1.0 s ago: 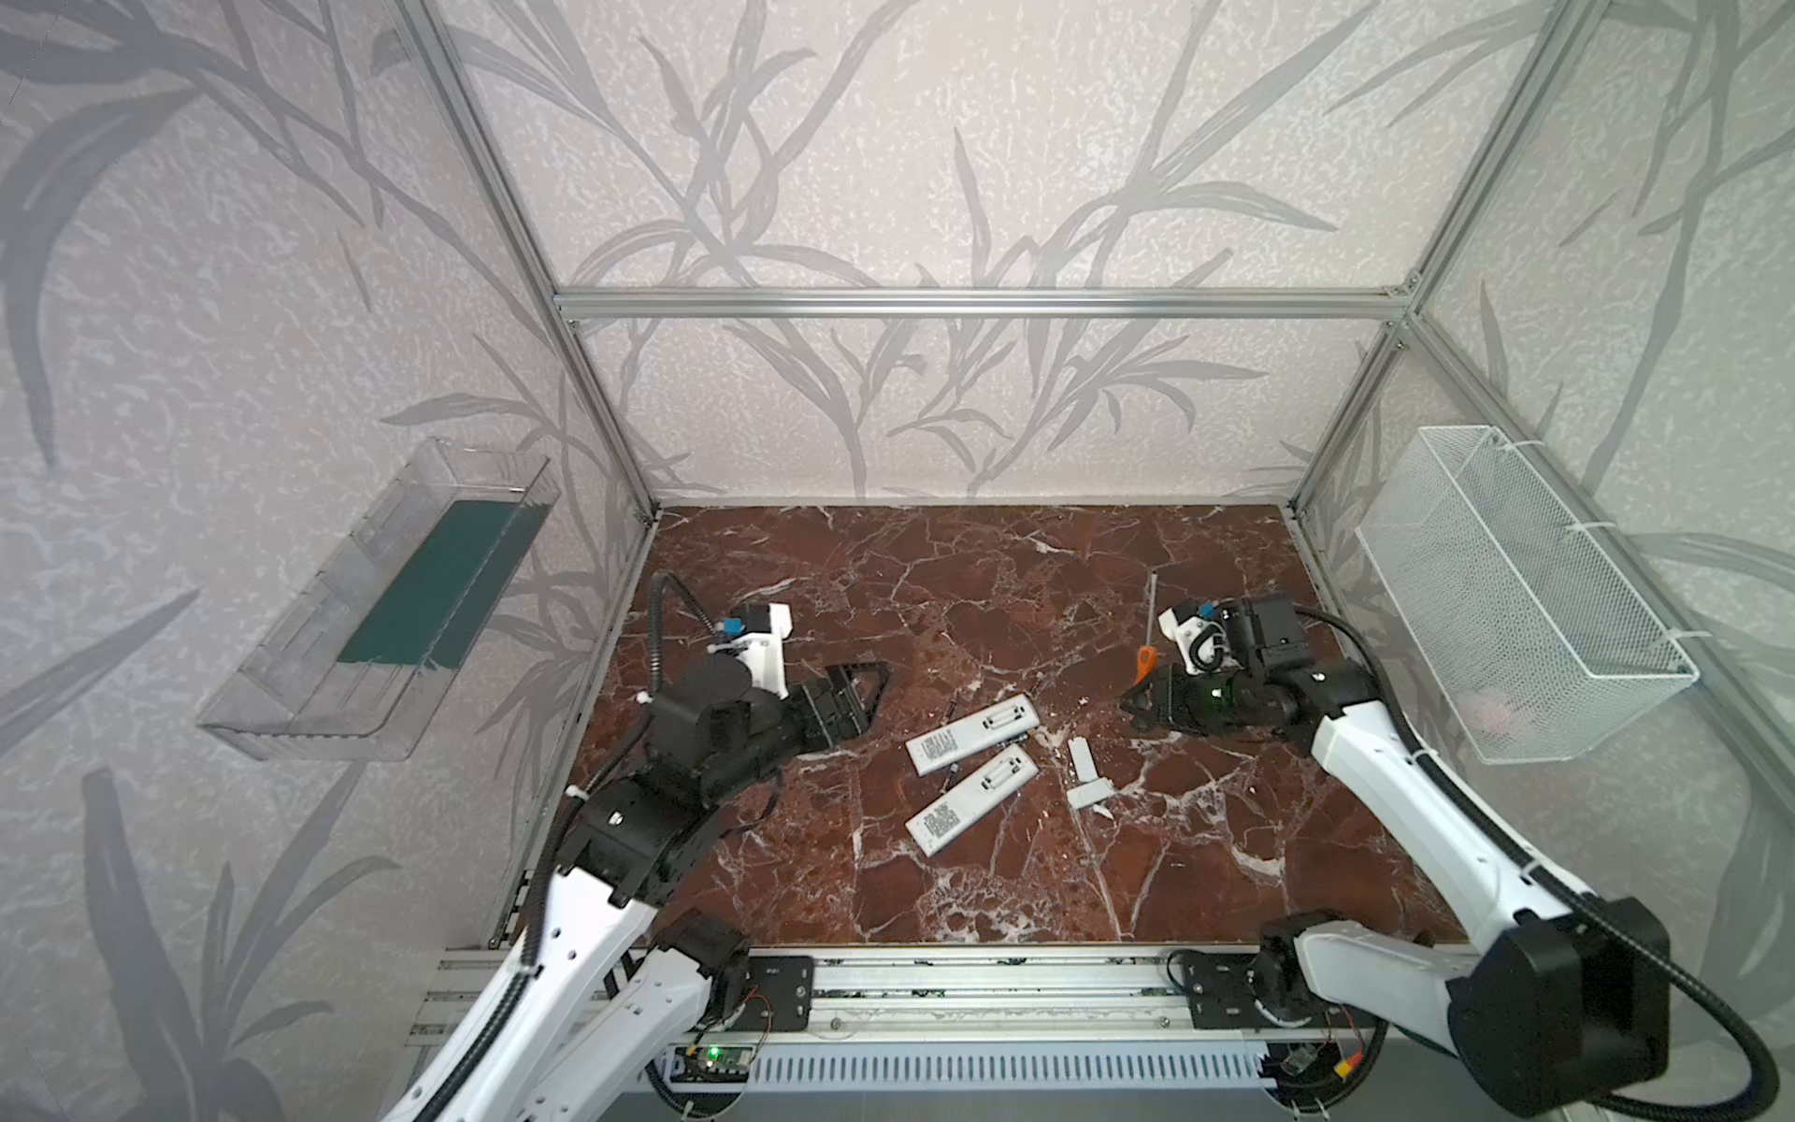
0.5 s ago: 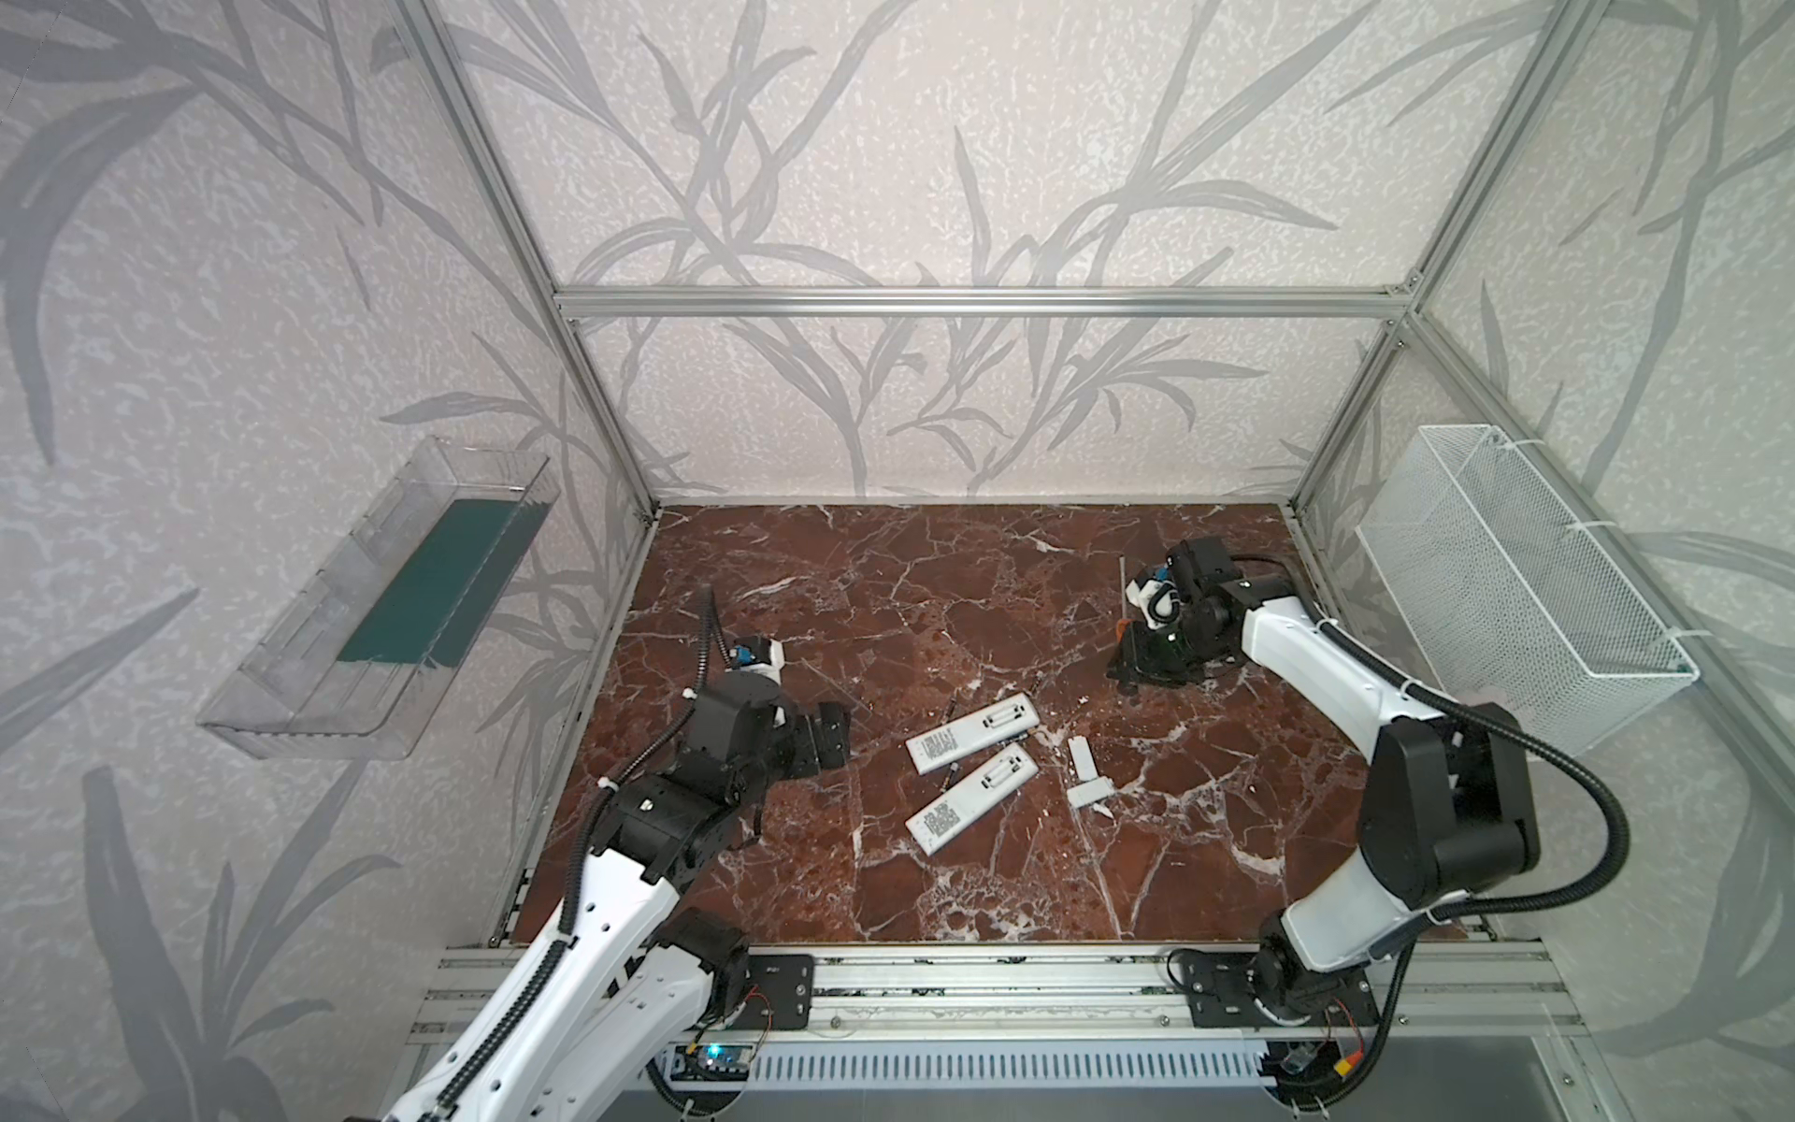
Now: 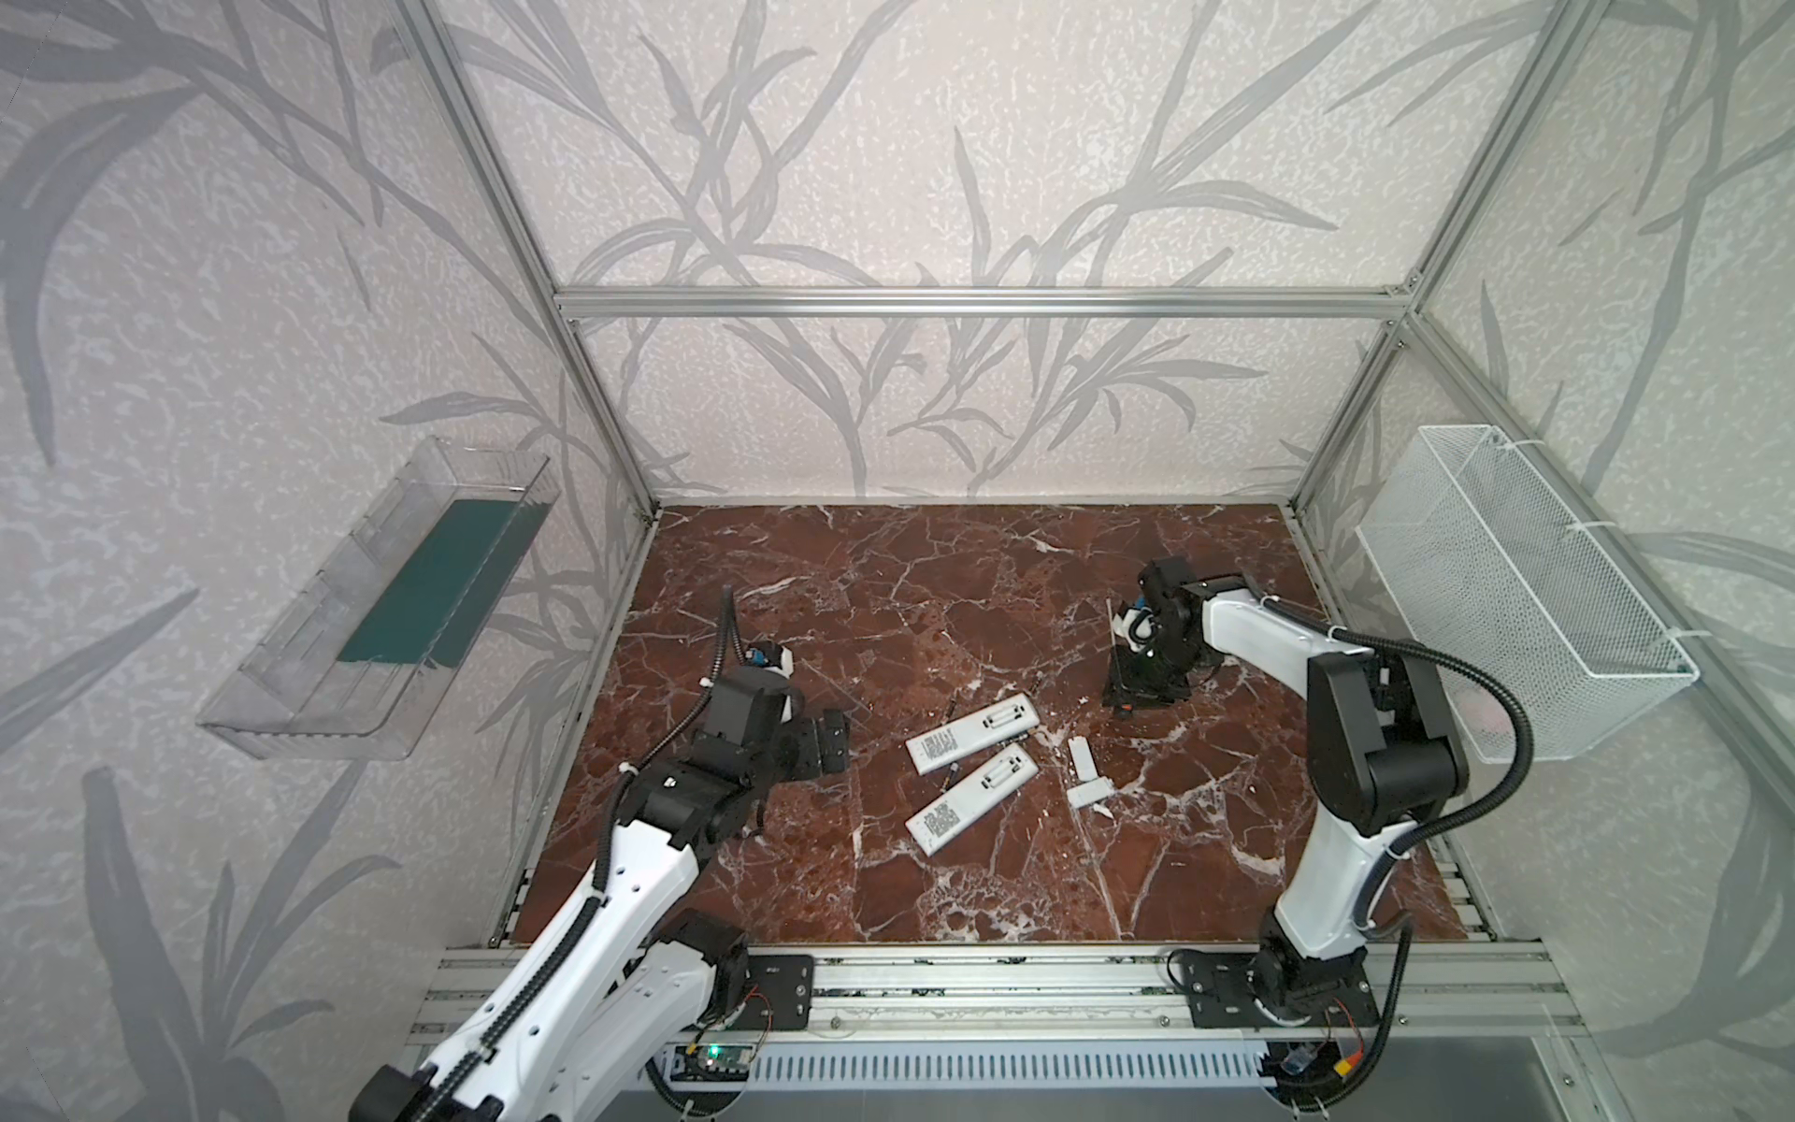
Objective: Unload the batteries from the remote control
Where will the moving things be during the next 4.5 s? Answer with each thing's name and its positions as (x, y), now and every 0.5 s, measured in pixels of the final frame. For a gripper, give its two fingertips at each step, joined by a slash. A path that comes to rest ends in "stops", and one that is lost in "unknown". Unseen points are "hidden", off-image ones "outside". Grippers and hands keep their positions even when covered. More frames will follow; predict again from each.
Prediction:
robot's left gripper: (775, 731)/(845, 724) (780, 735)/(848, 727) (780, 736)/(849, 727) (767, 728)/(836, 716) (751, 678)/(821, 666) (748, 655)/(818, 642) (715, 650)/(784, 631) (692, 652)/(762, 635) stops
robot's right gripper: (1105, 702)/(1121, 704) (1103, 709)/(1123, 712) (1099, 701)/(1133, 706) (1110, 588)/(1167, 580) (1118, 629)/(1178, 609) (1137, 627)/(1204, 615) (1146, 638)/(1212, 626) (1143, 656)/(1207, 641) (1136, 669)/(1198, 654) (1143, 655)/(1206, 643)

